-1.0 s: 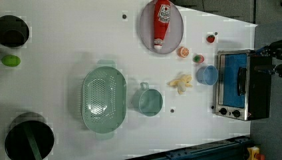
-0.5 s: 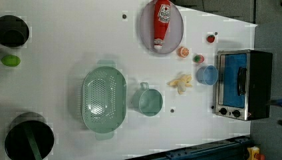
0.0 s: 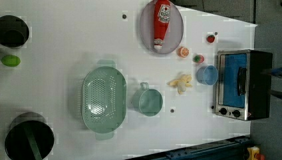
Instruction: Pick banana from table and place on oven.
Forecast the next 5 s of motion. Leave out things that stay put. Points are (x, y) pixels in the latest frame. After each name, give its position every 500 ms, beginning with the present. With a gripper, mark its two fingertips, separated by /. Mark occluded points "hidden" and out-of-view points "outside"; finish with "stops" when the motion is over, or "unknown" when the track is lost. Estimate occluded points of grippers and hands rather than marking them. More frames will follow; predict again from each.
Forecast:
peeled toy banana: (181, 83) (181, 83) (181, 83) (182, 85) (183, 83) (192, 81) (237, 79) (275, 74) (275, 82) (267, 91) (266, 91)
black robot gripper: (261, 72)/(267, 91) (205, 77)/(215, 93) (189, 77)/(199, 91) (176, 81)/(186, 93) (176, 82)/(183, 90) (187, 82)/(193, 88) (232, 80)/(240, 89) outside outside (266, 92)/(275, 101) (274, 89)/(281, 110)

